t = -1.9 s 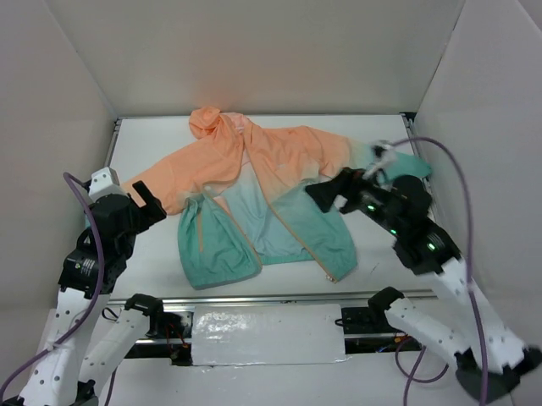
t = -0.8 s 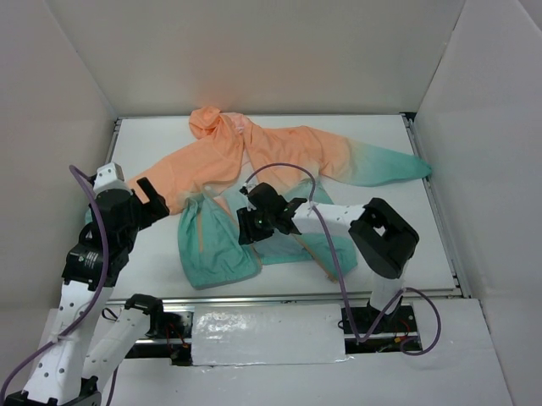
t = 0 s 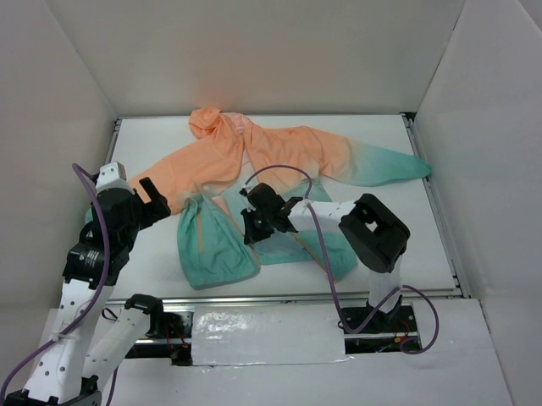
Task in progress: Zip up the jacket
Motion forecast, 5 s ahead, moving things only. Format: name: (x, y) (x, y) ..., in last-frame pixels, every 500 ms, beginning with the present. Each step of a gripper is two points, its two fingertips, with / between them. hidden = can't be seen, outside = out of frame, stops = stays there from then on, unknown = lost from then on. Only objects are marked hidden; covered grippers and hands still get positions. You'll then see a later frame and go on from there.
robot's left gripper: (134, 210)/(164, 197) (139, 209)/(168, 198) (163, 224)/(189, 217) (164, 222)/(190, 215) (164, 222)/(190, 215) (165, 222)/(191, 215) (190, 242)/(210, 235) (223, 254)/(233, 250) (227, 253)/(235, 250) (230, 256)/(237, 253) (232, 260)/(239, 258)
robot's right gripper: (246, 242)/(246, 242) (232, 239)/(232, 239) (233, 241)/(233, 241) (243, 260)/(249, 260) (245, 269)/(251, 269) (246, 272)/(246, 272) (245, 245)/(245, 245) (245, 237)/(245, 237) (241, 243)/(241, 243) stops

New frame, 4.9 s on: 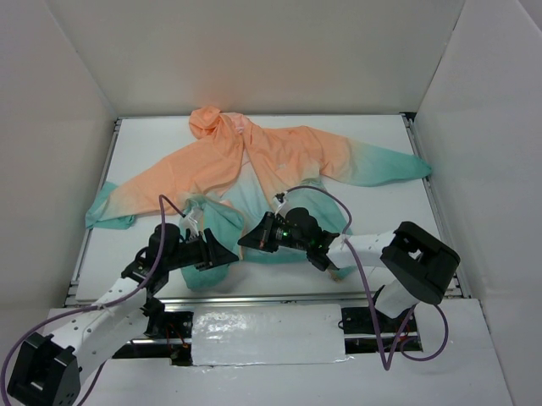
robot's left gripper: (231, 259)/(238, 257) (234, 259)/(238, 258) (232, 260)/(238, 258) (234, 259)/(237, 258) (238, 256)/(238, 256) (238, 249)/(238, 249) (235, 250)/(235, 250) (236, 249)/(236, 249) (240, 248)/(240, 248) (237, 246)/(237, 246) (231, 242)/(231, 242)
robot's right gripper: (239, 242)/(239, 242) (239, 241)/(239, 241) (239, 242)/(239, 242) (239, 243)/(239, 243) (235, 242)/(247, 246) (273, 236)/(288, 237) (318, 257)/(334, 257) (328, 272)/(347, 268) (319, 278)/(335, 275) (283, 272)/(292, 270) (261, 250)/(264, 249)

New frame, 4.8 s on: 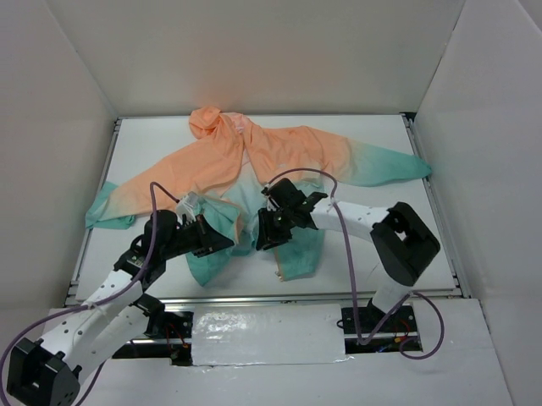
robot's right gripper: (258, 249)/(263, 248) (265, 268)/(271, 266) (270, 268)/(279, 263) (274, 270)/(281, 267) (276, 273)/(279, 271) (279, 271)/(280, 270) (284, 278)/(294, 275) (284, 275)/(292, 272) (290, 280)/(298, 277) (288, 278)/(296, 274) (292, 279)/(300, 276)

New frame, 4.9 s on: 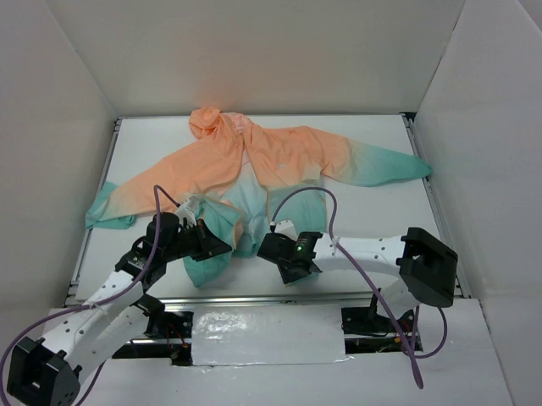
robot's left gripper: (230, 247)/(230, 247) (230, 247)/(230, 247) (230, 247)/(230, 247) (231, 247)/(231, 247) (235, 234)/(235, 234) (234, 227)/(234, 227) (231, 221)/(231, 221) (232, 206)/(232, 206) (236, 221)/(236, 221) stops
robot's right gripper: (289, 276)/(297, 273) (291, 281)/(299, 278) (289, 279)/(289, 279) (282, 272)/(282, 272) (276, 228)/(276, 228) (261, 199)/(261, 199) (273, 208)/(273, 208) (269, 228)/(269, 228) (262, 229)/(262, 229) (257, 227)/(257, 227) (252, 227)/(252, 227)

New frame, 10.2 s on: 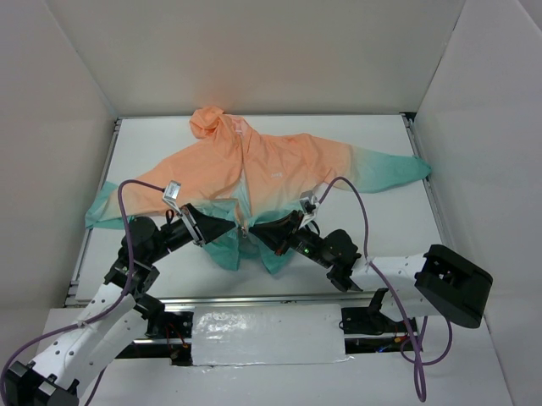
robot's left gripper: (233, 222)/(233, 222) (234, 223)/(234, 223) (234, 224)/(234, 224) (234, 224)/(234, 224) (235, 232)/(235, 232) (240, 257)/(240, 257) (249, 272)/(249, 272) (250, 272)/(250, 272) (247, 279)/(247, 279) (249, 276)/(249, 276) (251, 273)/(251, 273)
robot's right gripper: (251, 226)/(251, 226) (250, 224)/(250, 224) (248, 221)/(248, 221) (247, 218)/(247, 218) (246, 222)/(246, 222) (254, 248)/(254, 248) (263, 264)/(263, 264) (263, 264)/(263, 264) (260, 263)/(266, 261) (253, 286)/(262, 283) (254, 288)/(263, 287)

